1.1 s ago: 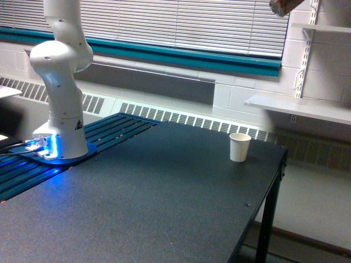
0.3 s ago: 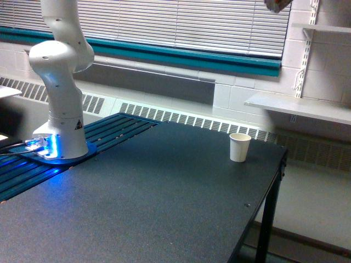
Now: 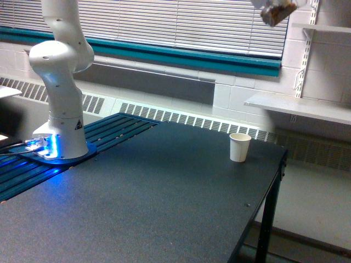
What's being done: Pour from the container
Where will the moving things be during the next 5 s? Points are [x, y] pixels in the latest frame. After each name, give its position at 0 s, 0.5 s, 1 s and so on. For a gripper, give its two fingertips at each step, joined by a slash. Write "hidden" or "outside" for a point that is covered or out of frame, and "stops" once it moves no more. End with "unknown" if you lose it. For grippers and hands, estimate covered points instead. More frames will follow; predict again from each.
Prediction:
clear plastic cup: [282, 7] [281, 31] [274, 50] [264, 64] [254, 75] [245, 87] [237, 99] [233, 108] [228, 117] [227, 121] [228, 123]
brown granular contents: [278, 14] [274, 39] [267, 59] [257, 72] [247, 83] [238, 95] [231, 106] [226, 115] [220, 123] [220, 127] [223, 130]
gripper: [285, 5]/[284, 6] [280, 34]/[279, 34] [273, 54]/[271, 54] [263, 68]/[261, 68] [253, 78]/[251, 78] [243, 91]/[242, 91] [236, 102]/[235, 102] [231, 113]/[229, 113] [226, 119]/[225, 119] [225, 123]/[224, 123] [225, 126]/[224, 126]

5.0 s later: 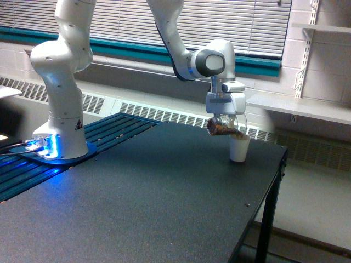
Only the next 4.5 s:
clear plastic cup: [228, 123] [229, 124] [229, 125] [230, 125] [231, 124] [232, 124] [233, 123] [233, 123] [233, 122] [233, 117]
brown granular contents: [223, 130] [224, 131] [229, 134] [232, 136] [235, 138] [237, 140] [238, 142] stops
gripper: [225, 126]/[224, 126] [226, 128]/[224, 128] [226, 128]/[225, 128] [228, 128]/[226, 127] [229, 126]/[228, 126] [231, 126]/[229, 126] [232, 124]/[230, 124] [231, 124]/[229, 124] [230, 123]/[229, 123] [230, 117]/[228, 117]

